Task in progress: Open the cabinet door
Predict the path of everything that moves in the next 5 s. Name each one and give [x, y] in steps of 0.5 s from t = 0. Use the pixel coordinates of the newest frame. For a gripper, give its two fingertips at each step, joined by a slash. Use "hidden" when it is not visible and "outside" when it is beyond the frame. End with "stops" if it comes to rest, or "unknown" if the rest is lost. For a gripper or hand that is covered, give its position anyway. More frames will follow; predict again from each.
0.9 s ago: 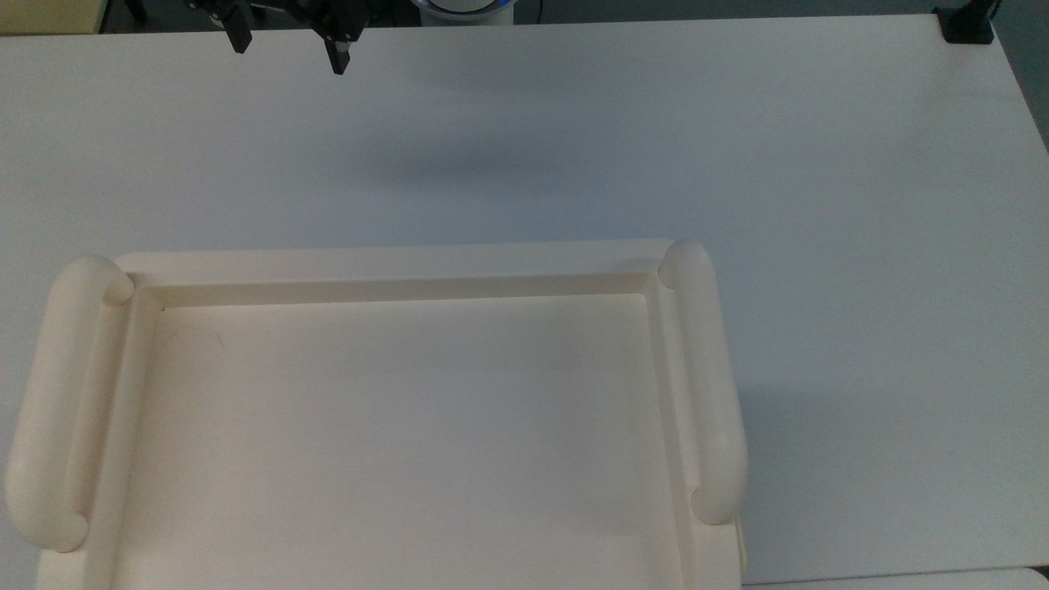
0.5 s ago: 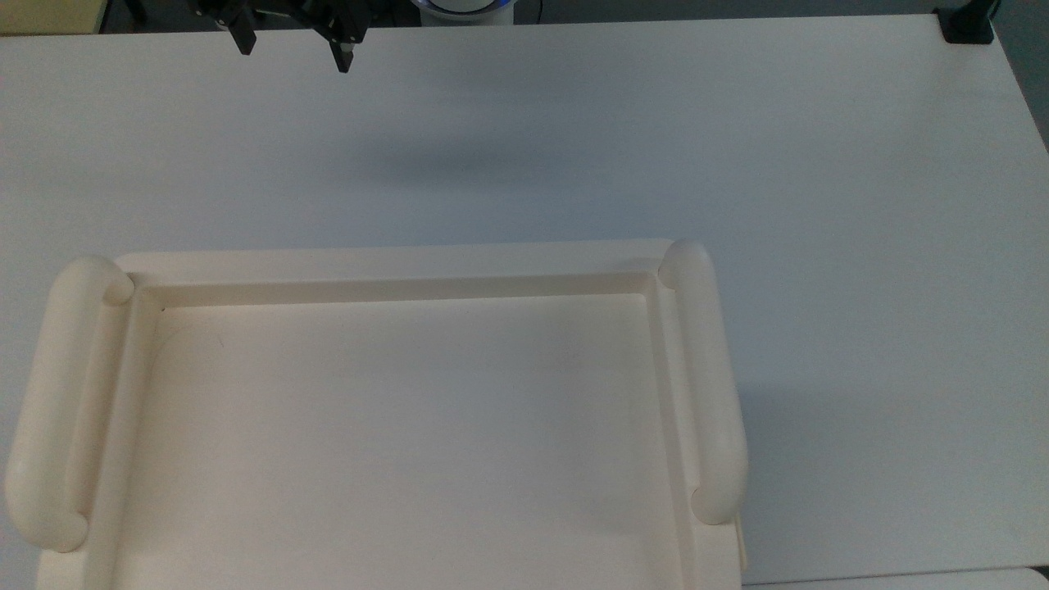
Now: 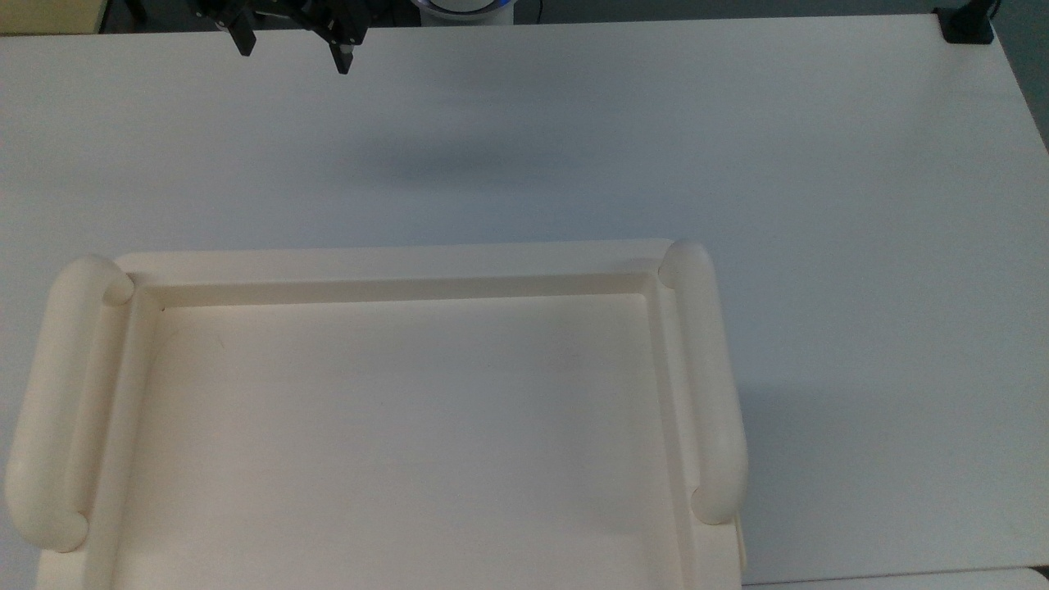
white cabinet door: hidden hidden hidden hidden hidden hidden hidden hidden [410, 282] [382, 236] [332, 205]
gripper: [256, 55]/[344, 72] [293, 126]/[384, 139] [386, 224]/[485, 226] [476, 261]/[583, 258] [500, 289]/[598, 296] [516, 318]/[585, 326] [566, 323]/[582, 324] [564, 320]/[580, 322] [548, 256]/[564, 257] [477, 158]/[494, 159] [328, 87]/[405, 95]

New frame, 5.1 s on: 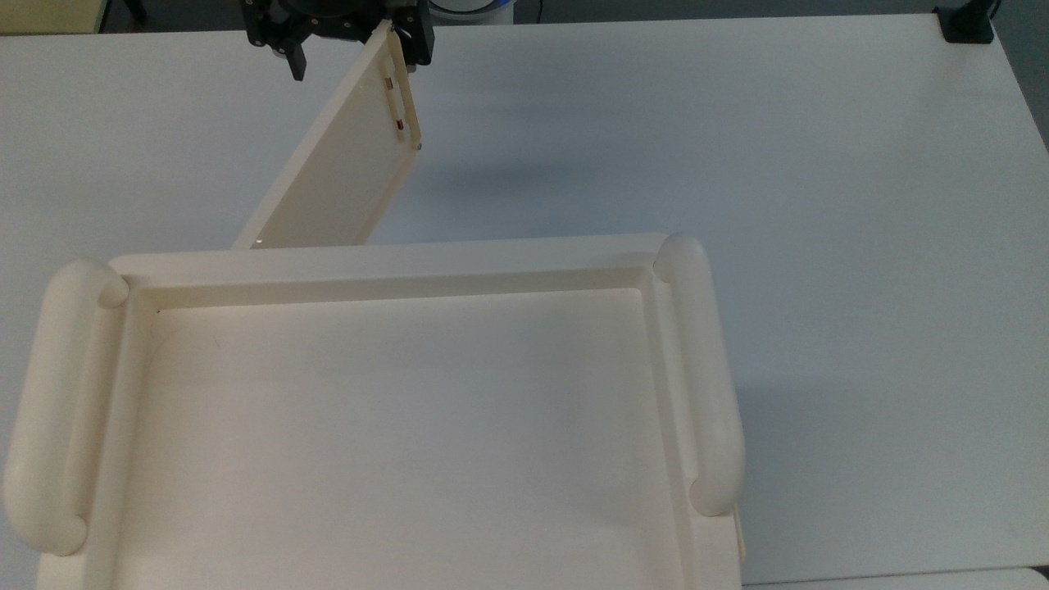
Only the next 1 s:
white cabinet door: [325, 200] [295, 194] [232, 190]
gripper: [313, 81]/[400, 92] [265, 63]/[356, 80] [224, 50]/[312, 70]

